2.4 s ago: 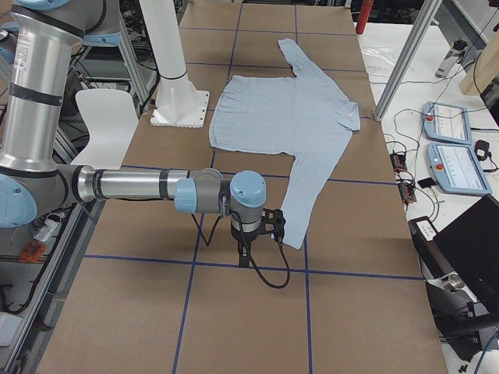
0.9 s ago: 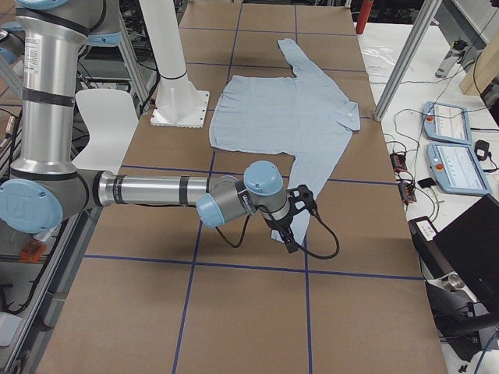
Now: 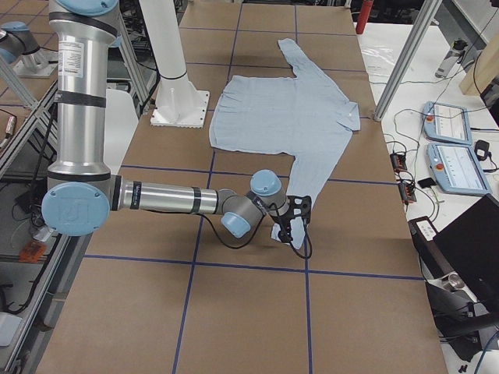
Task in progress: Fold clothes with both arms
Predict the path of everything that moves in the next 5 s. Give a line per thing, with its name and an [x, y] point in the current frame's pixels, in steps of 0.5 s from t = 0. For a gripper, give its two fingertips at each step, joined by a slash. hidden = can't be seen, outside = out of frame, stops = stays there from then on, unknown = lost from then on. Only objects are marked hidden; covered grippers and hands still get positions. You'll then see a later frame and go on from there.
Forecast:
light blue long-sleeved shirt: [290, 123] [290, 123] [290, 123] [290, 123] [290, 122] [290, 121] [290, 117] [289, 114] stops
robot's right gripper: [292, 219]/[290, 240] [287, 231]/[284, 247] [289, 232]/[287, 241] [290, 231]/[290, 232] [296, 219]/[296, 219] [312, 190]/[312, 190] [320, 135]/[320, 135] [306, 96]/[306, 96] [297, 87]/[297, 87] [295, 85]/[295, 85] [295, 79]/[296, 82]

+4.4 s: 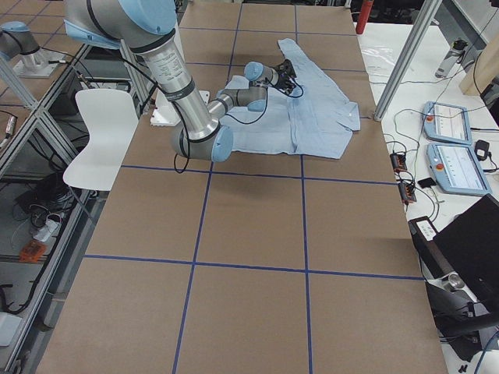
robot's left gripper: outside outside outside outside outside/[288, 4] [288, 16]/[287, 20] [285, 32]/[284, 36] [283, 38]/[282, 42] [282, 39]/[281, 44] stops
robot's right gripper: [295, 86]/[295, 87] [295, 80]/[296, 81] [299, 74]/[301, 86] [321, 94]/[323, 108] [332, 132]/[339, 148] [325, 150]/[333, 168] [324, 152]/[332, 171] stops

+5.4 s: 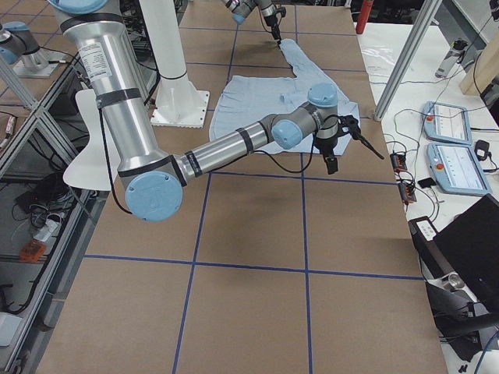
robot's left gripper: [280, 42]/[280, 45] [282, 42]/[282, 42] [289, 42]/[289, 42] [301, 45]/[301, 45] [309, 60]/[309, 60] [303, 79]/[303, 79] [287, 107]/[287, 107] [279, 110]/[276, 112] [282, 92]/[277, 97] [274, 72]/[269, 77] [265, 63]/[262, 70]
robot's right gripper: [323, 154]/[331, 173] [323, 154]/[331, 173] [323, 154]/[331, 172] [323, 154]/[331, 173] [323, 154]/[331, 173] [323, 155]/[330, 174] [323, 156]/[330, 174] [321, 150]/[327, 168] [302, 130]/[304, 147] [267, 119]/[265, 135] [250, 122]/[247, 137]

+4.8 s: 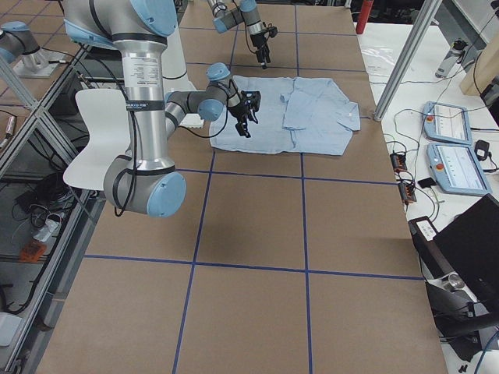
robot's left gripper: [269, 65]/[265, 70] [255, 66]/[253, 73] [243, 69]/[241, 76] [242, 77]/[241, 81] [241, 78]/[240, 81] [239, 78]/[238, 82] [237, 79]/[237, 82] stops
robot's right gripper: [252, 121]/[249, 137] [249, 122]/[246, 138] [250, 122]/[247, 137] [250, 122]/[247, 137] [250, 123]/[247, 138] [250, 124]/[247, 139] [249, 124]/[247, 140] [248, 124]/[246, 140] [243, 126]/[240, 142] [231, 131]/[229, 143] [222, 139]/[220, 148]

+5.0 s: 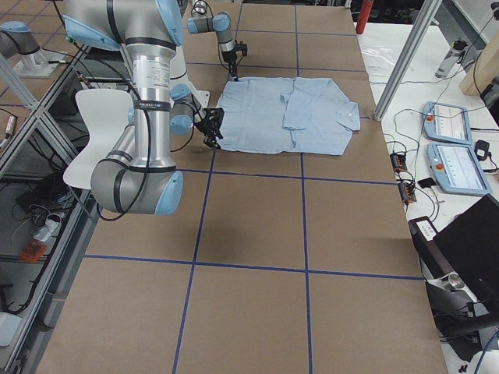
light blue long-sleeved shirt: [286, 116] [286, 116] [286, 116] [286, 116] [286, 116] [282, 113] [276, 110] [270, 106] [263, 103] [269, 104] [277, 105]
robot's left gripper: [237, 83]/[237, 83] [238, 82]/[238, 83] [238, 82]/[238, 82] [238, 82]/[238, 82] [238, 82]/[238, 82] [238, 81]/[238, 81] [237, 77]/[237, 77] [224, 52]/[224, 52] [216, 38]/[216, 38] [244, 38]/[244, 38] [271, 40]/[271, 40]
robot's right gripper: [222, 139]/[220, 148] [218, 140]/[216, 148] [215, 141]/[214, 148] [216, 145]/[215, 149] [216, 146]/[215, 150] [216, 147]/[216, 147] [216, 141]/[216, 141] [201, 114]/[201, 114] [201, 99]/[201, 99] [225, 97]/[225, 97] [258, 97]/[258, 97]

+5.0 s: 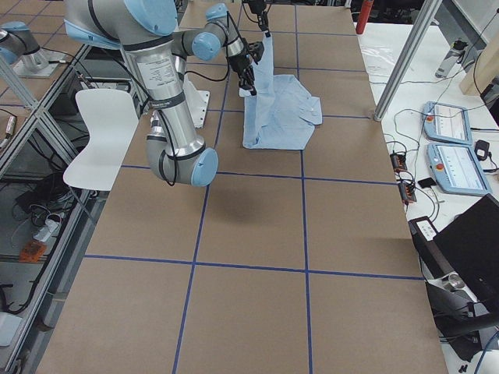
robot's left gripper: [269, 39]/[269, 39] [292, 58]/[292, 58] [304, 70]/[304, 70] [306, 74]/[306, 74] [306, 73]/[306, 74] [302, 65]/[299, 73] [287, 59]/[284, 67] [275, 67]/[272, 74] [267, 72]/[265, 78] [262, 75]/[260, 79] [261, 78]/[261, 78]
robot's right gripper: [256, 96]/[256, 96] [284, 114]/[284, 114] [296, 137]/[296, 137] [297, 138]/[297, 138] [298, 136]/[298, 137] [299, 126]/[298, 137] [296, 124]/[295, 138] stops

